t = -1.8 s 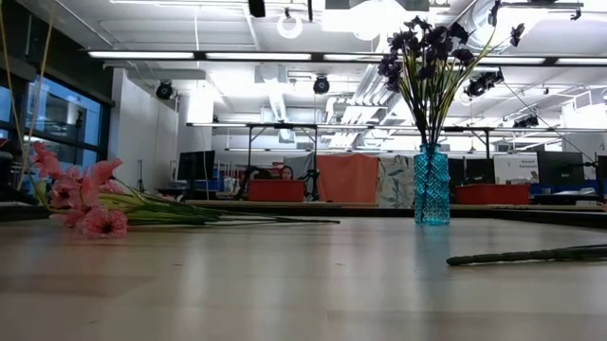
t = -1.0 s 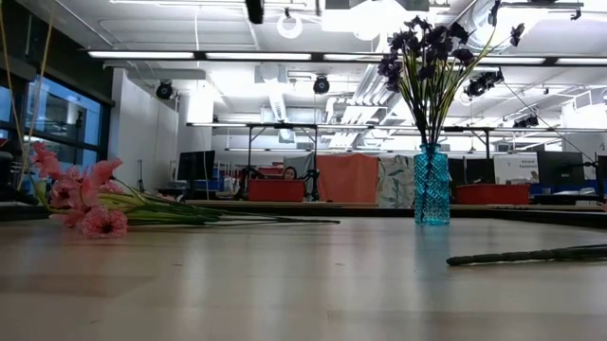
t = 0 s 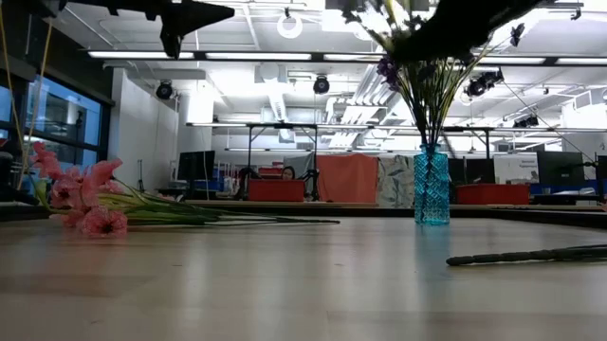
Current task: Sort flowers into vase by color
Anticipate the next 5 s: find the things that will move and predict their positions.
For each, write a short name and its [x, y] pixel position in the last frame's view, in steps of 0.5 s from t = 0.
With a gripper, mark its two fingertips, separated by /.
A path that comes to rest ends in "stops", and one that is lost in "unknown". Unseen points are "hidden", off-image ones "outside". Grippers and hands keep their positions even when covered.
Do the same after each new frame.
blue glass vase: [432, 185] [434, 185] [437, 185] [440, 185] [442, 185] [445, 186] [451, 185] [437, 185] [436, 185] [445, 185] [426, 184]
purple flower bunch: [434, 95] [436, 96] [437, 97] [438, 98] [441, 99] [447, 101] [448, 101] [440, 100] [443, 102] [450, 101] [435, 99]
purple flower bunch: [396, 51] [397, 56] [398, 61] [398, 66] [409, 66] [421, 66] [410, 71] [410, 62] [421, 56] [428, 58] [417, 51]
robot's left gripper: [236, 11]/outside outside outside outside outside outside outside outside [225, 1]/outside [224, 7]/outside [224, 7]/outside
robot's right gripper: [391, 56]/[391, 56] [387, 50]/[387, 50] [384, 59]/[384, 59] [389, 78]/[389, 78] [396, 77]/[396, 77] [405, 83]/[405, 83] [394, 87]/[394, 87] [399, 74]/[399, 74] [407, 72]/[407, 72] [414, 80]/[414, 80] [397, 71]/[397, 71]

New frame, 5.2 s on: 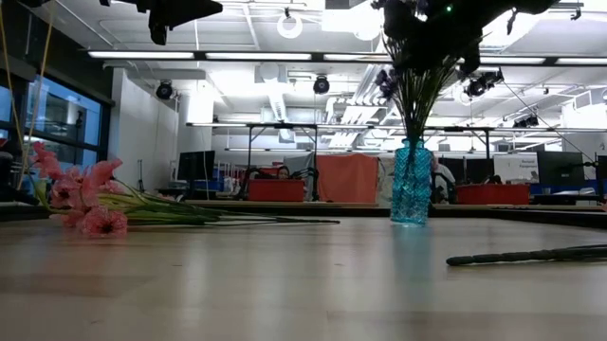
purple flower bunch: [424, 99] [413, 98] [406, 97] stops
purple flower bunch: [410, 45] [391, 38] [373, 20] hidden hidden hidden [438, 23] [421, 9] [380, 12] [371, 24] [370, 36]
robot's left gripper: [224, 7]/outside [224, 7]/outside [224, 7]/outside [224, 9]/outside [224, 11]/outside [222, 10]/outside [221, 10]/outside [219, 14]/[224, 0] [219, 18]/[226, 8] stops
robot's right gripper: [394, 65]/[394, 65] [378, 51]/[378, 51] [353, 20]/[353, 20] outside outside outside [419, 7]/[419, 7] outside [361, 23]/[361, 23] [358, 29]/[358, 29] [359, 41]/[359, 41]

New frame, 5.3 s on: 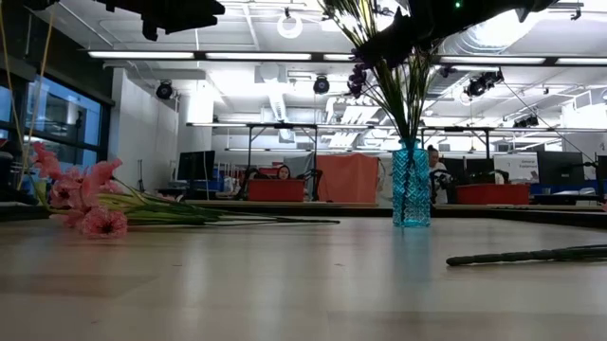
purple flower bunch: [370, 43] [372, 52] [377, 64] [376, 59] [376, 45] [353, 18] [337, 8] [323, 5] [311, 5] stops
robot's left gripper: [219, 21]/[226, 11] [219, 21]/[226, 12] [218, 22]/[225, 13] [209, 18]/[217, 10] [205, 14]/[213, 6] outside outside outside outside outside outside
robot's right gripper: [360, 51]/[360, 51] [364, 63]/[364, 63] [366, 73]/[366, 73] [362, 66]/[362, 66] [367, 56]/[367, 56] [346, 22]/[346, 22] outside outside outside stops

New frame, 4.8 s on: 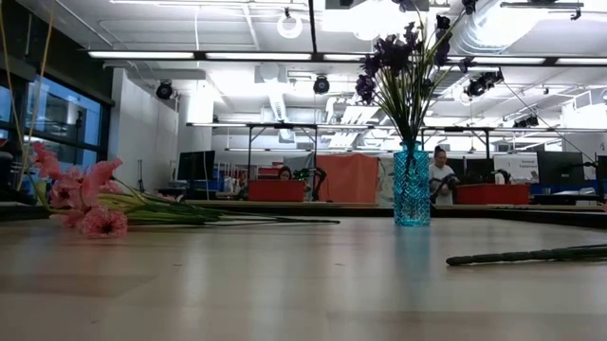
blue glass vase: [412, 185] [412, 185] [412, 185] [412, 185] [412, 185] [411, 185] [405, 185] [400, 185] stops
purple flower bunch: [311, 5] [302, 5] [278, 5] [290, 10] [346, 28] [366, 47] [372, 54] [378, 61] [381, 70] stops
robot's left gripper: outside outside outside outside [359, 22]/[359, 22] [379, 35]/[379, 35] [383, 27]/[383, 27] [384, 45]/[384, 45] [384, 59]/[384, 59] stops
robot's right gripper: outside outside outside outside outside outside outside outside outside outside [450, 94]/[450, 94]

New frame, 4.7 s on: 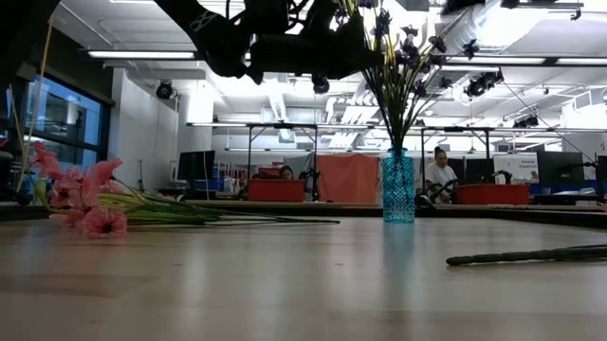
blue glass vase: [398, 187] [398, 187] [398, 187] [395, 186] [386, 185] [379, 185] [372, 185] [366, 185] stops
purple flower bunch: [405, 102] [404, 102] [400, 102] [395, 102] [392, 100] [389, 99] [382, 99] [376, 99] stops
purple flower bunch: [381, 74] [381, 74] [378, 74] [375, 74] [373, 76] [371, 81] [368, 92] [363, 97] stops
robot's left gripper: [383, 61]/[383, 61] [382, 62]/[382, 62] [380, 64]/[380, 64] [380, 65]/[380, 65] [387, 68]/[387, 68] [387, 88]/[387, 88] [383, 105]/[383, 105] [375, 113]/[380, 112] [351, 107]/[364, 104] [261, 122]/[271, 120] [189, 175]/[195, 170]
robot's right gripper: [440, 25]/[440, 25] [445, 137]/[445, 137] [403, 176]/[403, 176] [388, 179]/[388, 179] [379, 175]/[379, 175] [369, 164]/[369, 164] [366, 161]/[366, 161] [366, 154]/[366, 154] [368, 139]/[368, 139] [396, 124]/[396, 124] [428, 92]/[428, 92]

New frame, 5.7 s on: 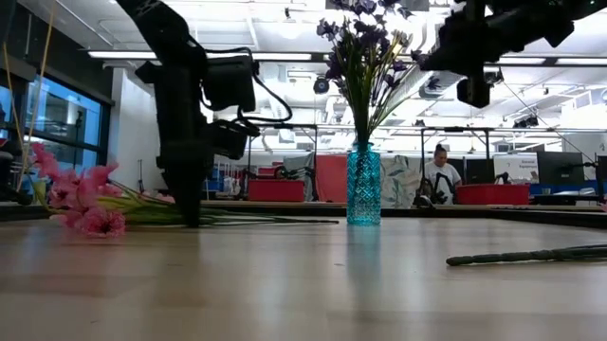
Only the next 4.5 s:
pink flower bunch: [150, 203] [118, 188] [106, 118] hidden hidden hidden hidden hidden hidden hidden
robot's left gripper: [185, 234]/[188, 238] [166, 212]/[165, 212] [192, 64]/[192, 64] outside outside outside outside outside [163, 5]/outside outside
robot's right gripper: [421, 67]/[421, 67] [408, 9]/[408, 9] outside outside outside outside outside outside outside outside

